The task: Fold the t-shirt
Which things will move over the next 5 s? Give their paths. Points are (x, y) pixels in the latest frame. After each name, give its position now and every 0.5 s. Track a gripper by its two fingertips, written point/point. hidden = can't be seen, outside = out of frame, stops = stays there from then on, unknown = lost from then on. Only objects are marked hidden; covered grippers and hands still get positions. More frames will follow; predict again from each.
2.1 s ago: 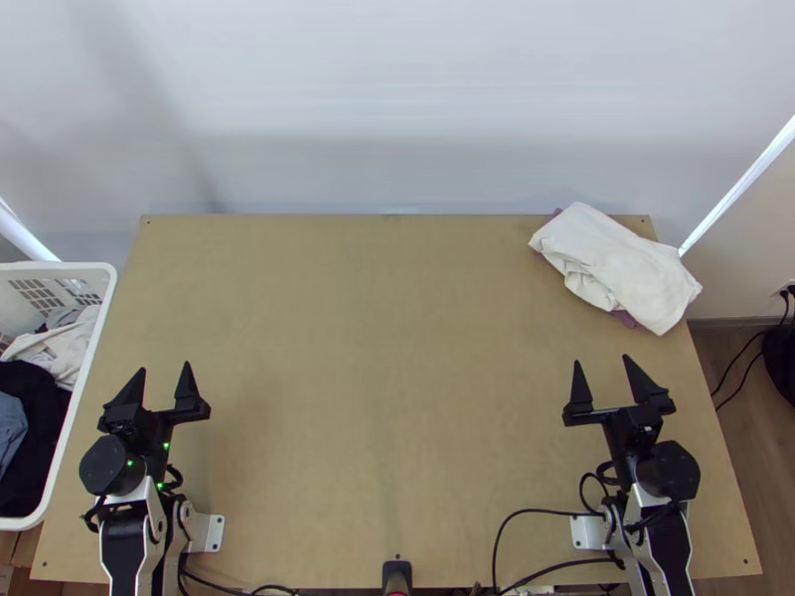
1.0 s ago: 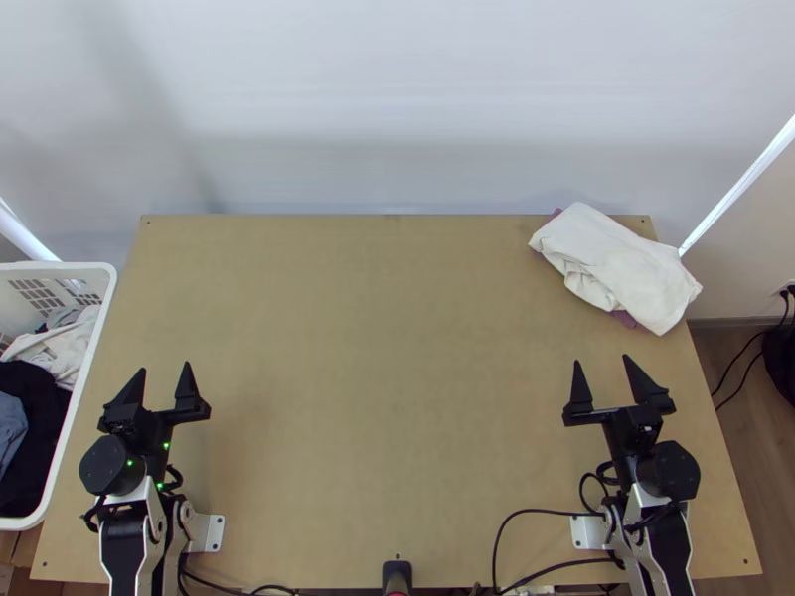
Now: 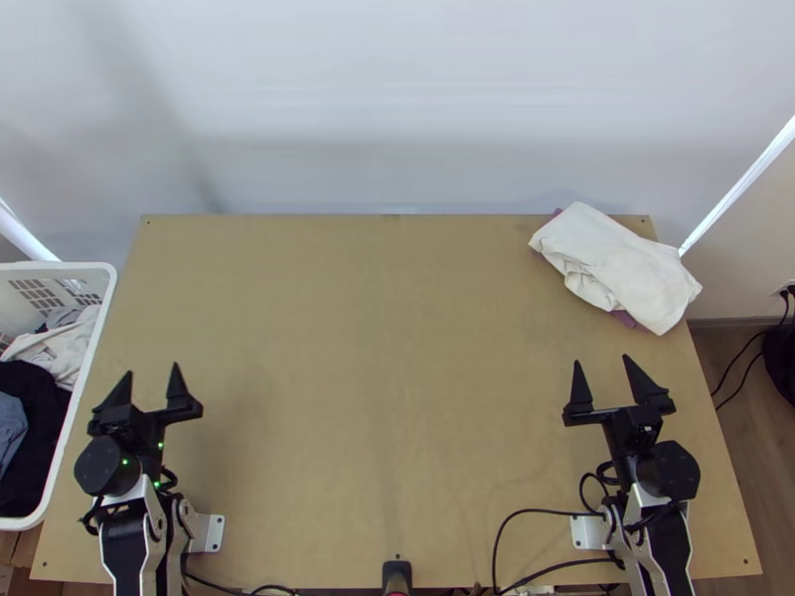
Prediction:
blue t-shirt: (9, 428) (9, 428) hidden (9, 428) (7, 427) hidden hidden (270, 363) (289, 368) (302, 375) (302, 375)
robot's left gripper: (159, 365)/(159, 365) (109, 331)/(109, 331) outside outside outside outside outside (241, 314)/(241, 314) (376, 366)/(376, 366) (301, 292)/(301, 292) (272, 346)/(272, 346)

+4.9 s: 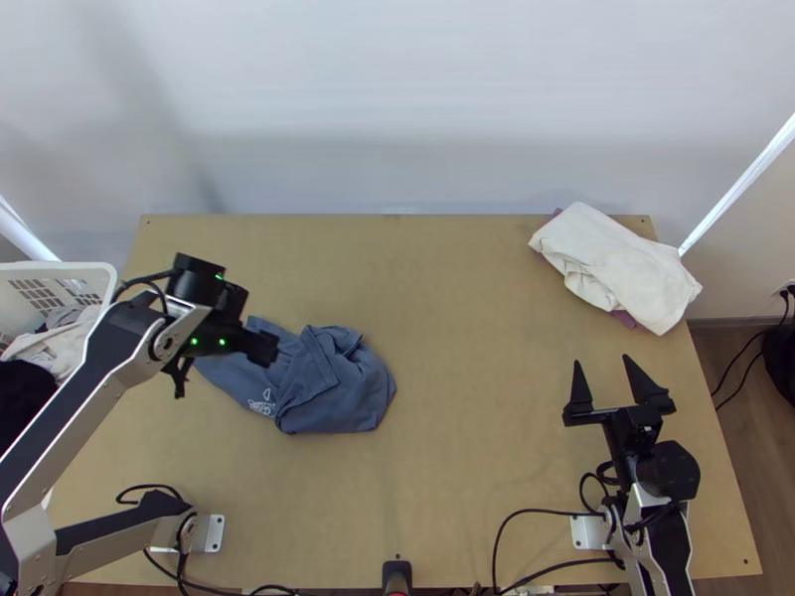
blue t-shirt: (302, 375) (302, 375) (299, 367) (296, 359) (286, 344) (285, 335) (324, 348) (364, 360) stops
robot's left gripper: (259, 333)/(259, 333) (311, 388)/(311, 388) (323, 382)/(323, 382) (311, 312)/(311, 312) (224, 173)/(224, 173) (322, 229)/(322, 229) (449, 325)/(449, 325) (517, 330)/(517, 330) (353, 238)/(353, 238) (231, 247)/(231, 247) (193, 273)/(193, 273)

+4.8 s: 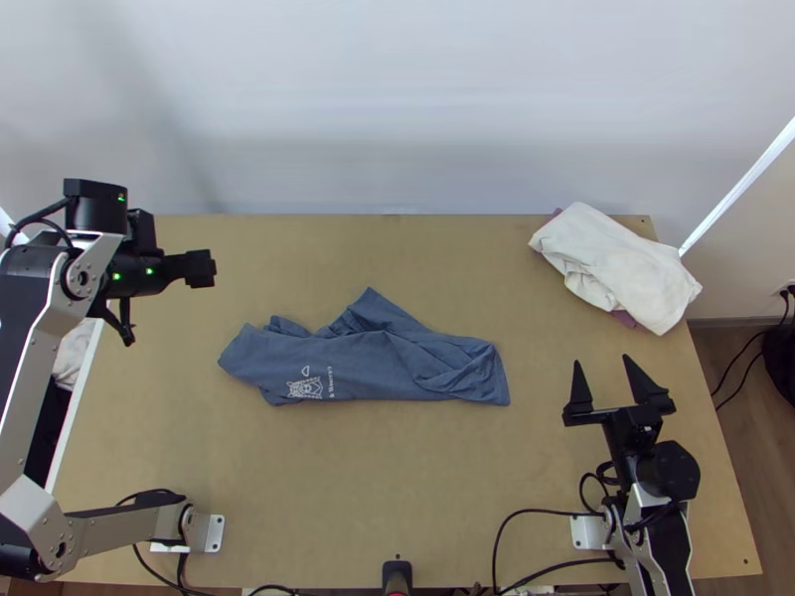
robot's left gripper: (194, 270)/(194, 270) (185, 286)/(185, 286) (186, 286)/(186, 286) (178, 294)/(178, 294) (175, 296)/(175, 296) (169, 294)/(169, 294) (171, 297)/(171, 297) (172, 298)/(172, 298) (166, 295)/(166, 295) (184, 296)/(184, 296) (250, 324)/(250, 324)
robot's right gripper: (604, 356)/(604, 356) (593, 358)/(593, 358) (517, 338)/(517, 338) (438, 335)/(438, 335) (408, 326)/(408, 326) (399, 336)/(399, 336) (400, 336)/(400, 336) (405, 340)/(405, 340) (403, 344)/(403, 344) (422, 304)/(422, 304) (451, 310)/(451, 310)

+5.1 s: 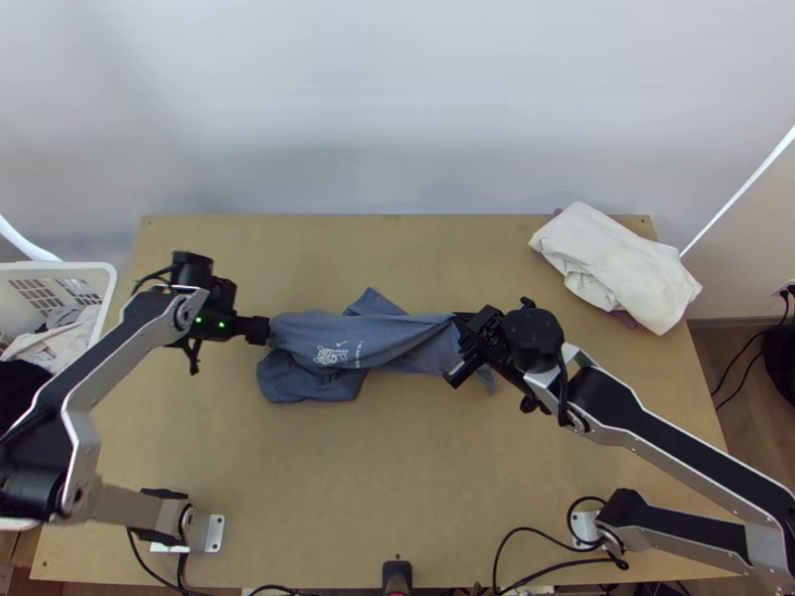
blue t-shirt: (361, 348) (360, 346) (356, 324) (348, 270) (377, 299) (406, 341) (399, 351) (393, 360) (389, 366) stops
robot's left gripper: (255, 329)/(255, 329) (283, 329)/(283, 329) (244, 249)/(244, 249) (182, 186)/(182, 186) (276, 275)/(276, 275) (376, 311)/(376, 311) (340, 428)/(340, 428) (337, 435)/(337, 435) (312, 376)/(312, 376) (244, 329)/(244, 329) (215, 330)/(215, 330)
robot's right gripper: (450, 310)/(450, 310) (450, 310)/(450, 310) (469, 280)/(469, 280) (489, 199)/(489, 199) (509, 276)/(509, 276) (537, 335)/(537, 335) (530, 330)/(530, 330) (518, 311)/(518, 311) (460, 295)/(460, 295) (407, 389)/(407, 389) (368, 403)/(368, 403)

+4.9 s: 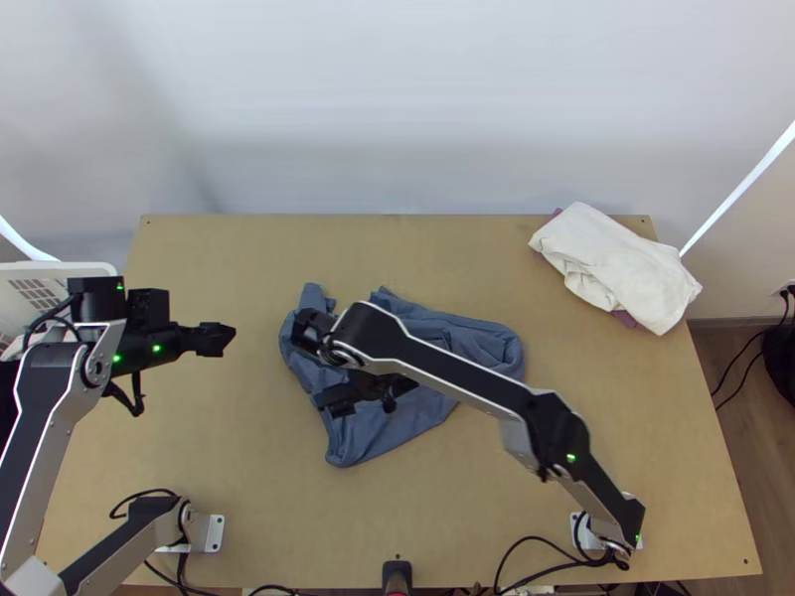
robot's left gripper: (219, 329)/(219, 329) (209, 329)/(209, 329) (205, 328)/(205, 328) (201, 328)/(201, 328) (202, 328)/(202, 328) (200, 327)/(200, 327) (199, 324)/(199, 324) (197, 324)/(197, 324) (196, 324)/(196, 324) (247, 314)/(247, 314) (293, 302)/(293, 302)
robot's right gripper: (372, 402)/(372, 402) (369, 405)/(369, 405) (360, 402)/(360, 402) (366, 393)/(366, 393) (366, 380)/(366, 380) (359, 395)/(359, 395) (361, 400)/(361, 400) (362, 401)/(362, 401) (363, 393)/(363, 393) (396, 333)/(396, 333) (388, 366)/(388, 366)

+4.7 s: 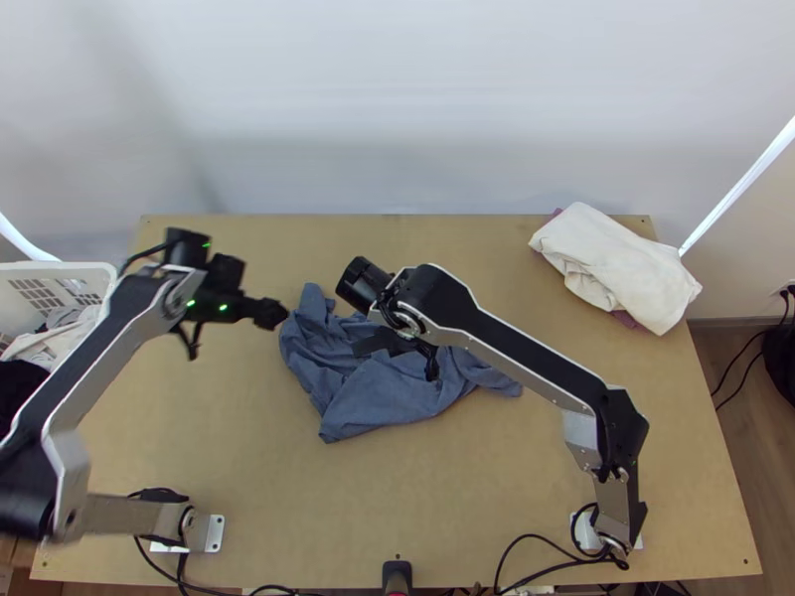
blue t-shirt: (389, 363) (389, 363) (389, 363) (389, 361) (389, 359) (389, 356) (381, 347) (341, 313) (293, 269) (265, 263) (283, 291)
robot's left gripper: (274, 309)/(274, 309) (295, 301)/(295, 301) (287, 298)/(287, 298) (283, 297)/(283, 297) (279, 295)/(279, 295) (303, 308)/(303, 308) (316, 302)/(316, 302) (274, 214)/(274, 214) (184, 180)/(233, 173) (93, 169)/(153, 160) outside/(48, 193)
robot's right gripper: (403, 338)/(403, 338) (368, 381)/(368, 381) (358, 370)/(358, 370) (361, 369)/(361, 369) (365, 358)/(365, 358) (360, 335)/(360, 335) (361, 336)/(361, 336) (365, 299)/(365, 299) (389, 241)/(389, 241) (431, 213)/(431, 213) (510, 195)/(510, 195)

